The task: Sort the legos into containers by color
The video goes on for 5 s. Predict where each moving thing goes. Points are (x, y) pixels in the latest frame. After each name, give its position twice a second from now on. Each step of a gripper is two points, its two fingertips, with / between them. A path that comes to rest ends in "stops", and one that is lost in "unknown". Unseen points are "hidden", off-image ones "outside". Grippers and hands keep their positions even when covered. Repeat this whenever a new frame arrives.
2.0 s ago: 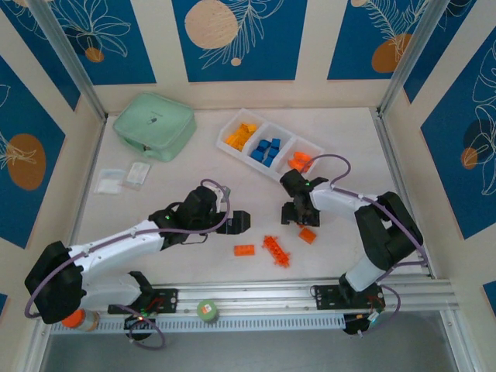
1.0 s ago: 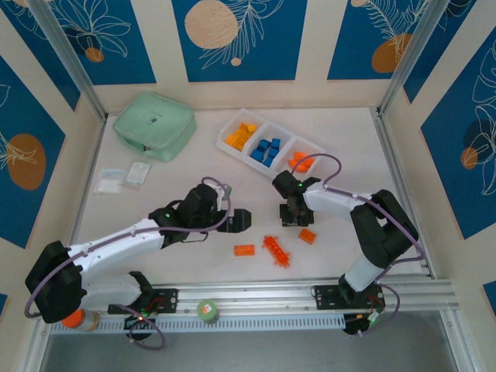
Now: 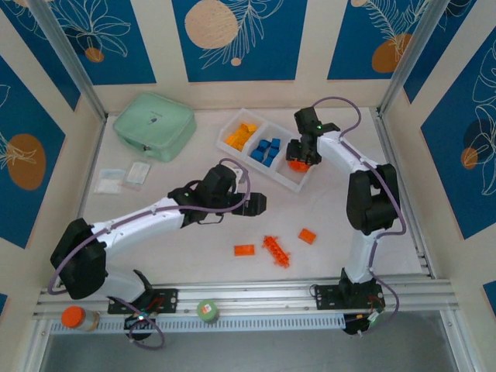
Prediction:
short orange lego brick: (308, 236) (308, 236) (308, 236) (307, 238) (304, 245) (301, 247) (298, 233) (297, 174) (287, 170) hidden (287, 170)
robot's left gripper: (240, 201)/(264, 204) (242, 203)/(265, 205) (238, 214)/(261, 215) (234, 215)/(258, 214) (233, 215)/(257, 215) (233, 215)/(257, 215) (235, 214)/(259, 214) (234, 201)/(258, 201) (233, 196)/(257, 195) (231, 201)/(254, 201) (223, 219)/(246, 219)
robot's right gripper: (293, 157)/(308, 159) (296, 180)/(315, 184) (290, 216)/(311, 219) (287, 226)/(310, 229) (291, 240)/(308, 242) (294, 243)/(306, 244) (295, 233)/(303, 233) (295, 169)/(303, 170) (291, 151)/(306, 154) (278, 180)/(297, 180) (269, 229)/(290, 225)

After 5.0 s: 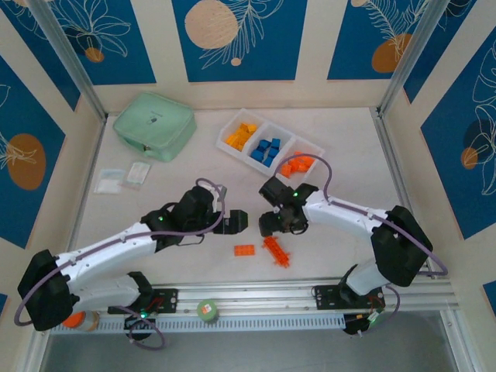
long orange lego piece with pegs: (276, 251) (276, 251) (276, 251) (276, 251) (284, 219) (292, 187) (298, 161) hidden (295, 164) stops
robot's left gripper: (223, 219)/(246, 220) (220, 225)/(243, 225) (218, 224)/(242, 223) (218, 224)/(241, 223) (219, 213)/(244, 214) (220, 207)/(244, 206) (222, 198)/(245, 195) (221, 196)/(244, 194) (197, 217)/(220, 215) (184, 232)/(207, 228) (177, 233)/(201, 228)
robot's right gripper: (269, 230)/(290, 225) (265, 252)/(284, 243) (273, 254)/(285, 248) (276, 251)/(283, 248) (278, 215)/(286, 214) (293, 159)/(301, 161) (290, 150)/(306, 154) (274, 170)/(294, 171) (258, 230)/(279, 220) (250, 266)/(269, 248) (249, 264)/(267, 245)

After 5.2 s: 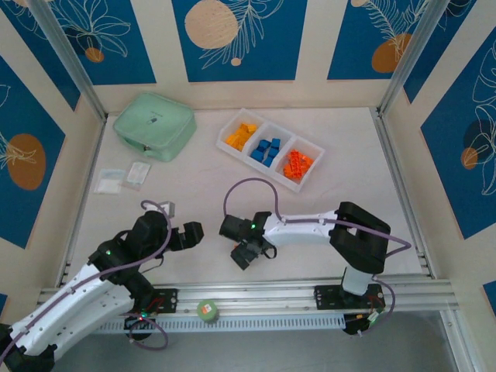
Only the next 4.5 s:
rectangular orange lego brick: (243, 249) (246, 246) (250, 244) hidden hidden (296, 163) stops
robot's left gripper: (175, 233)/(200, 228) (172, 233)/(197, 228) (173, 233)/(198, 228) (175, 230)/(201, 225) (190, 211)/(215, 208) (199, 202)/(224, 200) (182, 193)/(208, 192) (130, 197)/(160, 193) (144, 186)/(171, 187) (145, 178)/(172, 179)
robot's right gripper: (246, 257)/(265, 239) (246, 244)/(259, 232) (247, 244)/(254, 237) (247, 240)/(253, 236) (273, 170)/(279, 169) (292, 154)/(305, 155) (304, 144)/(330, 148) (332, 181)/(359, 189) (319, 175)/(344, 177) (314, 174)/(339, 174)

